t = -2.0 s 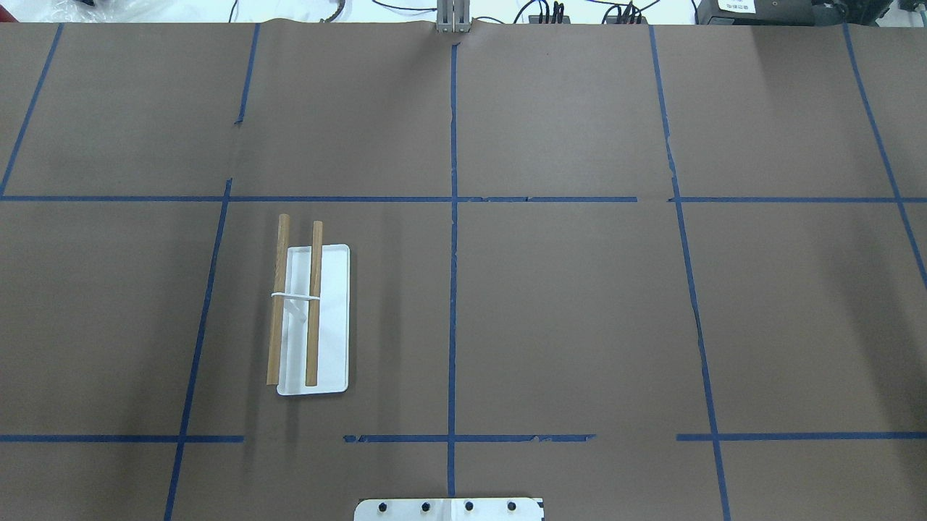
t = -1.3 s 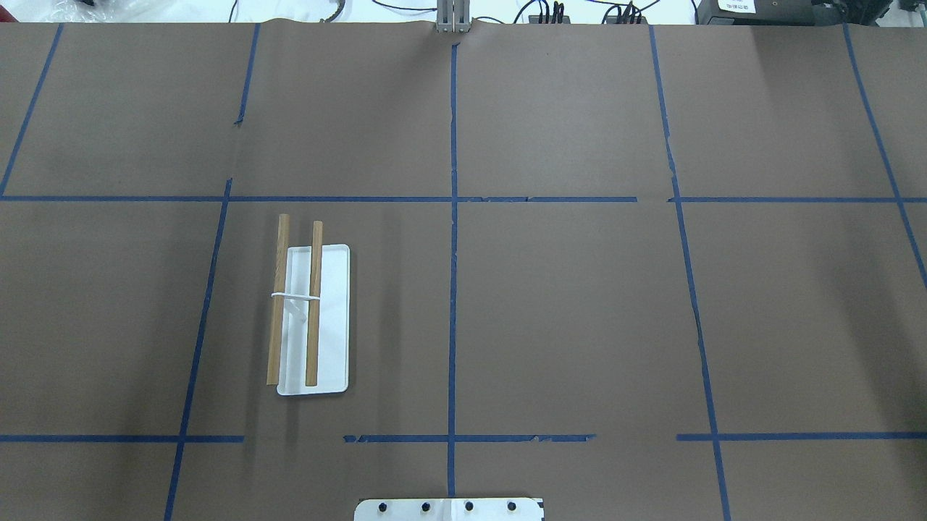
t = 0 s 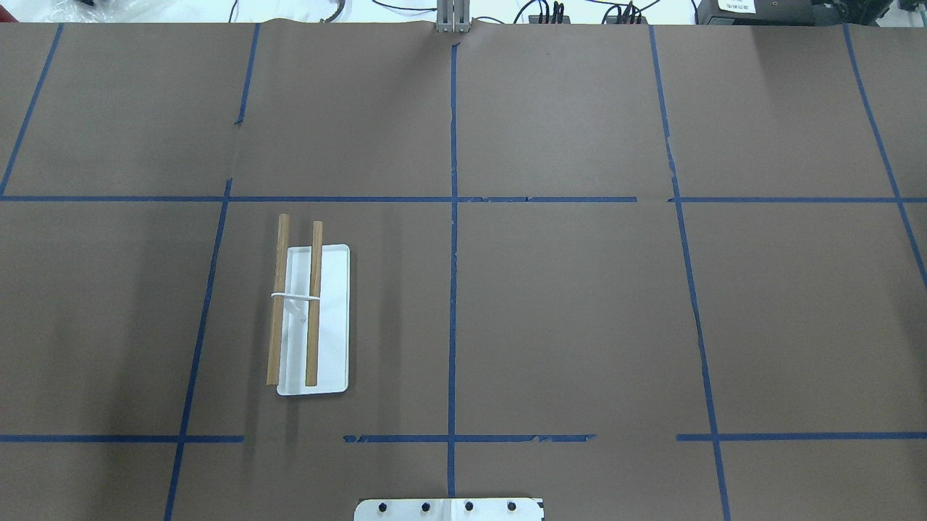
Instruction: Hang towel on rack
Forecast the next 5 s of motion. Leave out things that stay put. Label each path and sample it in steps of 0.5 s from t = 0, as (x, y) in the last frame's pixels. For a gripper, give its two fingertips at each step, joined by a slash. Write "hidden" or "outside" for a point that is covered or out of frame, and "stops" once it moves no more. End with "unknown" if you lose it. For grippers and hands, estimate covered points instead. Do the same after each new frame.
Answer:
purple towel: hidden hidden hidden hidden hidden (907, 219) (863, 181) (753, 180) (636, 187) (552, 209) (506, 238)
robot's left gripper: outside outside outside outside outside outside outside outside/(16, 145) (162, 143)/(203, 142) (293, 161)/(335, 147) (359, 186)/(401, 167)
robot's right gripper: outside outside outside outside outside outside outside (817, 129)/(818, 128) (663, 130)/(663, 129) (578, 161)/(579, 160) (525, 188)/(526, 187)

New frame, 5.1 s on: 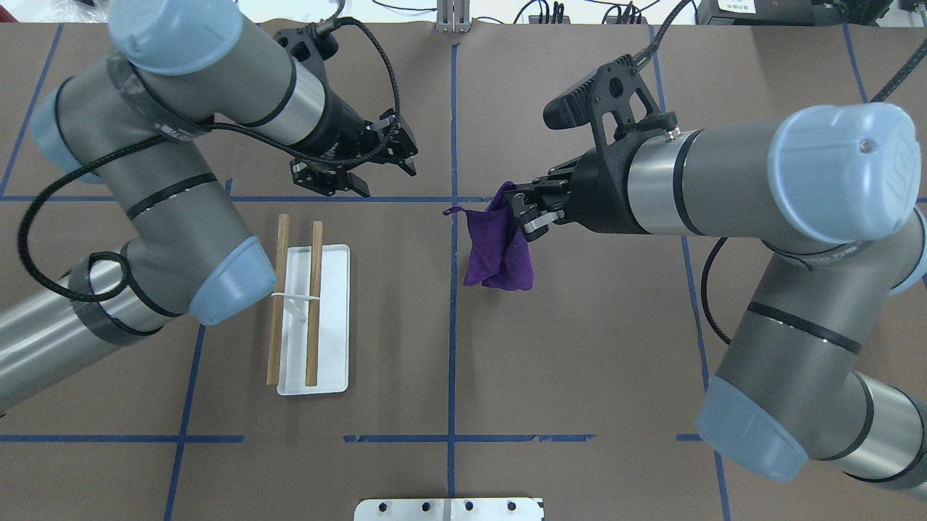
purple towel: (497, 245) (475, 257) (471, 266) (472, 269) (459, 269) (443, 268) (364, 260) (327, 283) (305, 281) stops
robot's left gripper: (371, 191)/(413, 172) (434, 223)/(476, 200) (455, 244)/(490, 226) (476, 242)/(477, 241) (472, 243)/(473, 242) (446, 240)/(447, 240) (378, 233)/(379, 233) (311, 257)/(312, 257) (253, 261)/(254, 261) (226, 257)/(227, 258) (212, 246)/(242, 259)
robot's right gripper: (515, 193)/(516, 192) (486, 210)/(487, 209) (478, 216)/(479, 215) (478, 216)/(479, 216) (478, 223)/(481, 220) (506, 238)/(549, 206) (608, 200)/(659, 170) (717, 173)/(764, 139) (837, 161)/(876, 122) (885, 163)/(924, 123) outside

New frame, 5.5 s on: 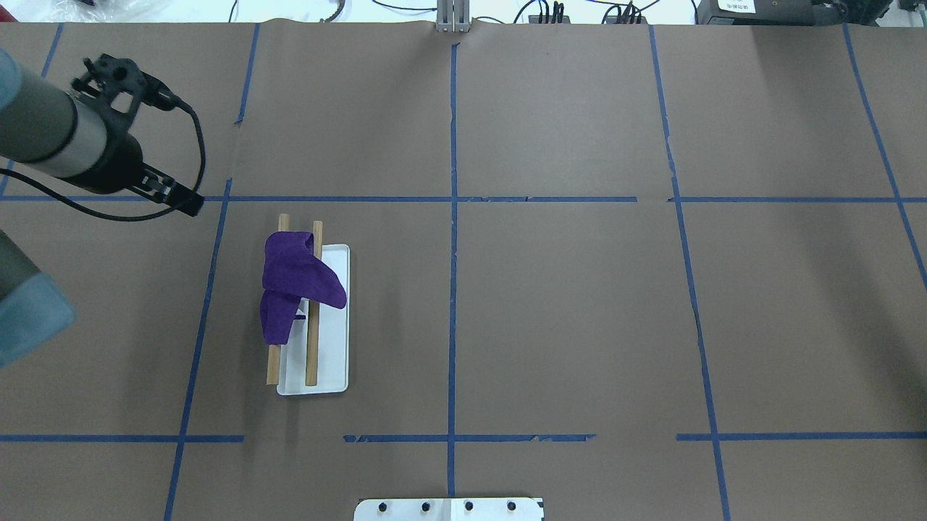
robot's left gripper: (142, 182)/(197, 210) outside/(38, 166) outside outside outside outside outside stops

